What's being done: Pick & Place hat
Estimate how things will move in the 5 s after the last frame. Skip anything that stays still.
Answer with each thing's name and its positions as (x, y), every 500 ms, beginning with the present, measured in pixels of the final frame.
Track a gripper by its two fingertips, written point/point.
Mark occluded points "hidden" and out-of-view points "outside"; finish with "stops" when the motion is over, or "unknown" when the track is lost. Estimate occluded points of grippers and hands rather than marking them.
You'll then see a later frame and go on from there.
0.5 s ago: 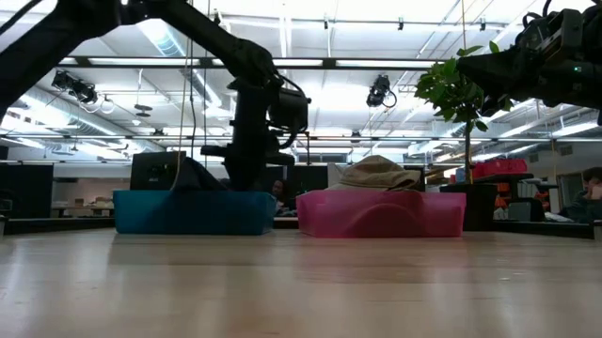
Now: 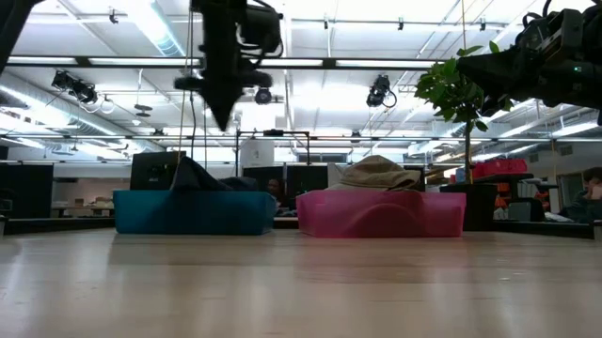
robot's left gripper: (223, 130)/(223, 130) (185, 117)/(185, 117) (162, 149)/(162, 149) (203, 177)/(203, 177) (184, 209)/(184, 209) (245, 117)/(245, 117) outside outside outside outside outside

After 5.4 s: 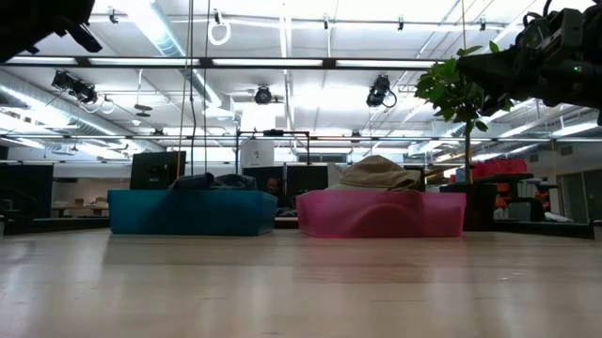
robot's left gripper: outside (140, 53)/(140, 53) (140, 83)/(140, 83) stops

